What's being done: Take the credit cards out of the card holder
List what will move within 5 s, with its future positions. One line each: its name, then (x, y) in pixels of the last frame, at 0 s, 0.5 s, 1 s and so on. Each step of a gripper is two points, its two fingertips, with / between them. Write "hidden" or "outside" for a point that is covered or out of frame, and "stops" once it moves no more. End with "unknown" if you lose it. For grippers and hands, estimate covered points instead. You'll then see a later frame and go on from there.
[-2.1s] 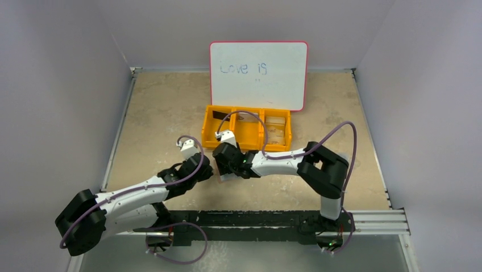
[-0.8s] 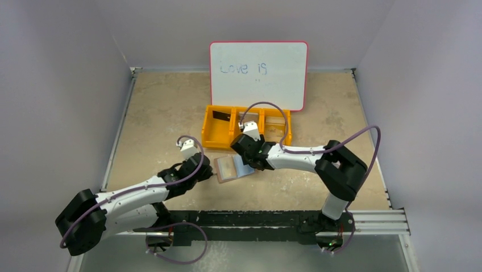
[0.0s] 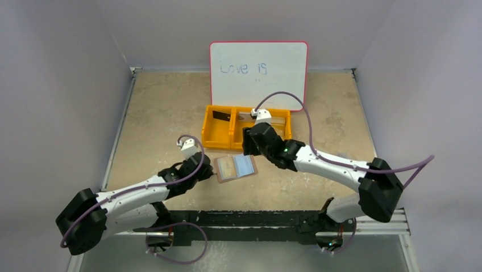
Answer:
left gripper: (215, 174)/(213, 172) (220, 172)/(217, 162) (221, 172)/(219, 166) (223, 172)/(221, 168) (223, 173)/(221, 169) (225, 173)/(223, 169) (228, 171)/(227, 167) (229, 173)/(228, 168) stops
right gripper: (246, 155)/(245, 147) (235, 169)/(233, 164) (235, 168)/(233, 164) (236, 166)/(233, 163) (239, 163)/(235, 160) (241, 163)/(238, 160) stops

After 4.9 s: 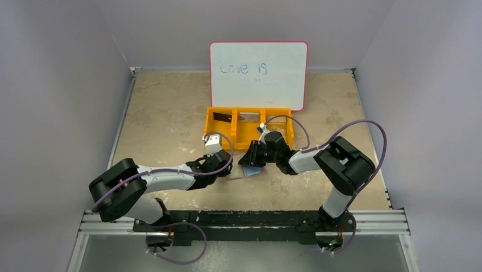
left gripper: (230, 174)/(229, 171) (231, 175)/(230, 171) (230, 177)/(229, 173) (226, 181)/(224, 177) (222, 183)/(221, 179) (221, 183)/(219, 179) (220, 183)/(218, 179) (220, 183)/(218, 179) (220, 183)/(218, 179) (220, 183)/(218, 179) (221, 178)/(222, 171)
right gripper: (242, 166)/(239, 162) (244, 169)/(241, 165) (246, 169)/(242, 165) (240, 179)/(233, 171) (233, 191)/(224, 179) (232, 192)/(223, 177) (234, 188)/(226, 172) (239, 181)/(233, 164) (244, 174)/(238, 158) (247, 170)/(242, 156) (248, 167)/(243, 157)

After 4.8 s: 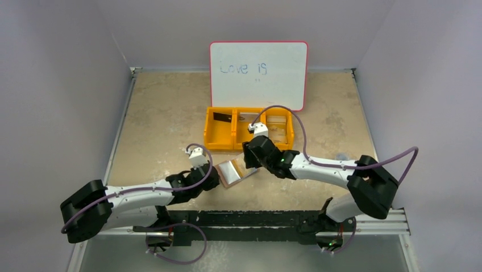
left gripper: (220, 183)/(218, 179) (222, 172)/(225, 162) (234, 171)/(238, 162) (235, 172)/(239, 165) (236, 174)/(239, 166) (235, 175)/(238, 167) (234, 176)/(237, 167) (232, 176)/(235, 167) stops
right gripper: (249, 168)/(245, 156) (246, 166)/(241, 159) (253, 167)/(248, 162) (253, 168)/(248, 163) (251, 168)/(246, 163) (250, 168)/(245, 164) (249, 168)/(244, 165) (248, 168)/(243, 165) (249, 166)/(244, 161) stops

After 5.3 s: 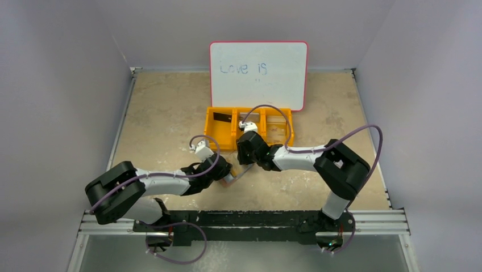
gold credit card: (236, 168) (232, 169) (229, 170) (231, 170) (232, 169) (230, 170) (228, 171) (225, 172) (222, 173) (217, 174) (213, 174)
left gripper: (229, 174)/(231, 168) (224, 176)/(226, 170) (221, 176)/(223, 171) (223, 176)/(225, 170) (225, 175)/(227, 168) (224, 176)/(226, 169) (222, 176)/(224, 170) (220, 177)/(222, 172) (218, 177)/(219, 173) (213, 177)/(213, 174) (209, 176)/(208, 173)

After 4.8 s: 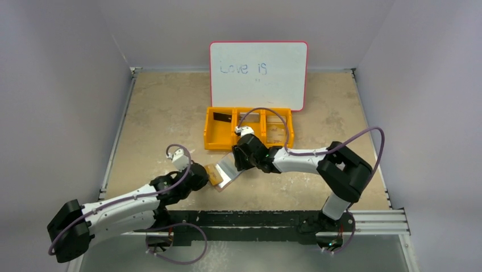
gold credit card: (213, 174) (213, 174) (215, 174) (215, 174) (215, 175) (215, 175) (215, 174) (217, 168) (234, 140) (266, 116) (275, 125)
left gripper: (209, 178)/(208, 174) (209, 175)/(209, 172) (210, 177)/(209, 173) (210, 178)/(210, 174) (210, 178)/(210, 174) (210, 178)/(210, 174) (209, 179)/(208, 173) (206, 179)/(205, 170) (202, 171)/(198, 161) (206, 171)/(202, 161) (211, 168)/(207, 158)
right gripper: (240, 171)/(236, 165) (237, 169)/(230, 163) (231, 172)/(224, 167) (226, 176)/(221, 173) (223, 177)/(219, 174) (222, 176)/(219, 174) (221, 175)/(218, 173) (223, 170)/(221, 168) (239, 146)/(237, 143) (270, 119)/(268, 116) (278, 122)/(275, 119)

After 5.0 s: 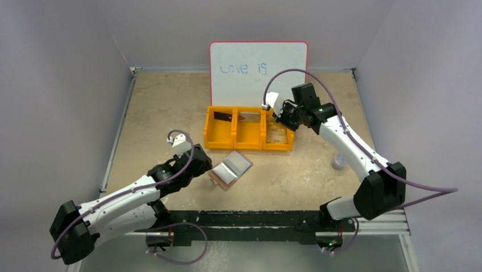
left gripper: (211, 168)/(207, 158) (209, 168)/(204, 157) (206, 168)/(202, 157) (206, 168)/(201, 157) (206, 167)/(201, 156) (207, 167)/(202, 156) (215, 171)/(212, 162) (218, 174)/(216, 166) (217, 177)/(216, 171) stops
right gripper: (278, 122)/(276, 119) (279, 126)/(276, 123) (279, 129)/(276, 126) (279, 127)/(275, 124) (280, 124)/(273, 120) (283, 114)/(275, 105) (254, 154)/(247, 148) (245, 170)/(239, 164) (245, 170)/(240, 165) (246, 169)/(241, 163) (248, 168)/(242, 162)

